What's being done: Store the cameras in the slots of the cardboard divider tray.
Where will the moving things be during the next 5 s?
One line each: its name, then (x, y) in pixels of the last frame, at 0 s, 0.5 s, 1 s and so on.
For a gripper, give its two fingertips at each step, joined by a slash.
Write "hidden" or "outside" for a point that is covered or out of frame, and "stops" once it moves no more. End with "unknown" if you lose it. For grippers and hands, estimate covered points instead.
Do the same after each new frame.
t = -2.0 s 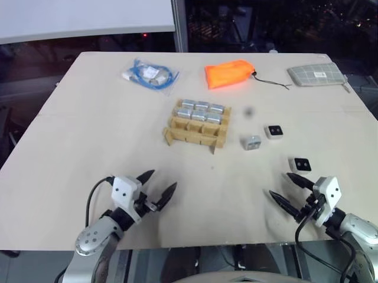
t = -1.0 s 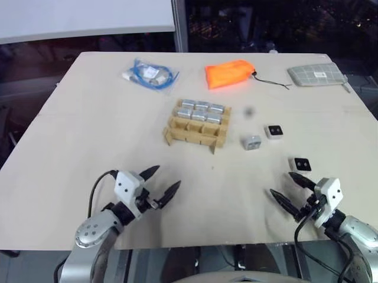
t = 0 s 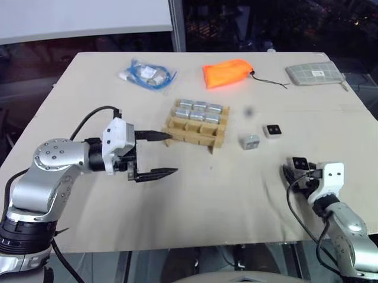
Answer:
small silver camera with black face: (298, 165) (297, 161) (219, 156) (206, 163) (205, 160) (205, 156) (197, 142) (188, 130) (178, 118) (179, 120) (181, 122)
left gripper: (172, 136)/(178, 169) (172, 139)/(181, 169) (193, 151)/(203, 166) (197, 154)/(206, 167) (196, 155)/(205, 165) (197, 154)/(204, 160) (191, 140)/(197, 147) (185, 127)/(190, 135) (179, 114)/(182, 123) (179, 116)/(182, 125) (183, 109)/(177, 126)
right gripper: (283, 165)/(308, 162) (286, 163)/(306, 159) (213, 165)/(220, 144) (204, 171)/(203, 150) (203, 172)/(203, 146) (201, 173)/(204, 141) (216, 167)/(224, 138) (229, 160)/(242, 134) (242, 153)/(260, 131) (238, 152)/(257, 128) (236, 152)/(255, 126)

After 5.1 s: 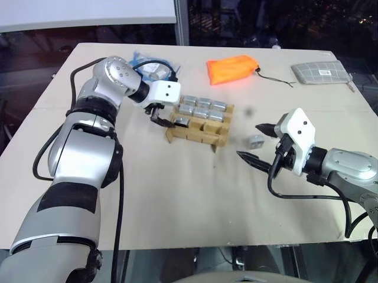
small silver camera with black face: (181, 123) (178, 123) (178, 123) (177, 123) (176, 124) (174, 124) (171, 125) stops
small silver camera: (256, 142) (253, 141) (252, 141) (251, 141) (250, 140) (245, 134) (224, 103) (179, 107) (185, 123) (185, 122) (185, 127)
cardboard divider tray: (201, 123) (197, 123) (197, 123) (196, 123) (194, 123) (192, 123) (190, 123) stops
left gripper: (184, 107)/(175, 126) (177, 94)/(178, 116) (160, 124)/(163, 147) (158, 131)/(163, 155) (155, 141)/(162, 166) (151, 138)/(159, 164) (140, 132)/(151, 156) (129, 126)/(141, 150) stops
right gripper: (236, 152)/(255, 126) (242, 159)/(260, 136) (249, 152)/(273, 141) (247, 151)/(261, 136) (247, 148)/(250, 126) (243, 139)/(244, 124) (220, 108)/(223, 97) (175, 113)/(179, 103) (182, 127)/(185, 116) (183, 128)/(186, 114) (186, 138)/(191, 114)

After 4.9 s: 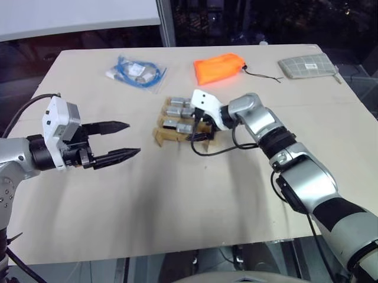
small silver camera: (185, 127) (186, 127) (186, 124) (184, 122) (184, 121) (187, 124) (191, 124) stops
left gripper: (131, 125)/(141, 149) (136, 123)/(146, 147) (136, 124)/(146, 148) (136, 124)/(146, 149) (136, 125)/(146, 149) (136, 125)/(146, 149) (137, 123)/(146, 148) (148, 115)/(156, 141) (164, 111)/(169, 139) stops
right gripper: (185, 139)/(190, 114) (188, 135)/(194, 113) (185, 129)/(188, 119) (182, 127)/(186, 117) (184, 127)/(188, 116) (188, 128)/(193, 115) (205, 124)/(212, 100) (237, 127)/(251, 107) (264, 132)/(281, 123) (259, 130)/(275, 125) (256, 130)/(280, 123)

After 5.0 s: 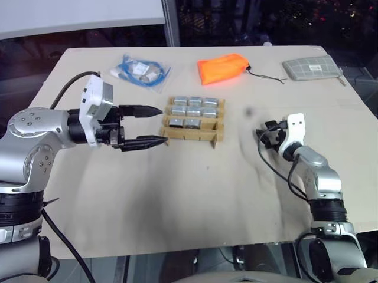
small silver camera with black face: (176, 124) (176, 124) (178, 123) hidden hidden hidden (184, 121) (183, 121) (182, 121) (180, 121) (178, 123)
small silver camera: (192, 124) (193, 124) (195, 123) (194, 124) (195, 124) (197, 124) (200, 122) (200, 122) (199, 122) (196, 122) (194, 123)
small silver camera with black face: (270, 127) (264, 125) (241, 119) (213, 120) (209, 119) (213, 114) (218, 111) (215, 116) (216, 121) (213, 123) (211, 124)
cardboard divider tray: (193, 121) (194, 121) (196, 121) (196, 121) (196, 121) (198, 120) (201, 120) (201, 120) (201, 120) (198, 120) (196, 121)
left gripper: (162, 112)/(168, 139) (166, 112)/(172, 137) (188, 110)/(194, 128) (206, 114)/(211, 118) (206, 112)/(213, 115) (210, 108)/(216, 112) (218, 103)/(224, 115) (216, 109)/(221, 123) (218, 114)/(221, 127) (216, 115)/(218, 127) (204, 107)/(209, 126)
right gripper: (256, 130)/(280, 123) (256, 128)/(273, 122) (232, 125)/(247, 112) (207, 129)/(213, 107) (204, 132)/(211, 106) (214, 140)/(229, 110) (246, 145)/(261, 120) (257, 141)/(274, 123) (253, 139)/(272, 120) (253, 139)/(272, 120) (257, 147)/(276, 129)

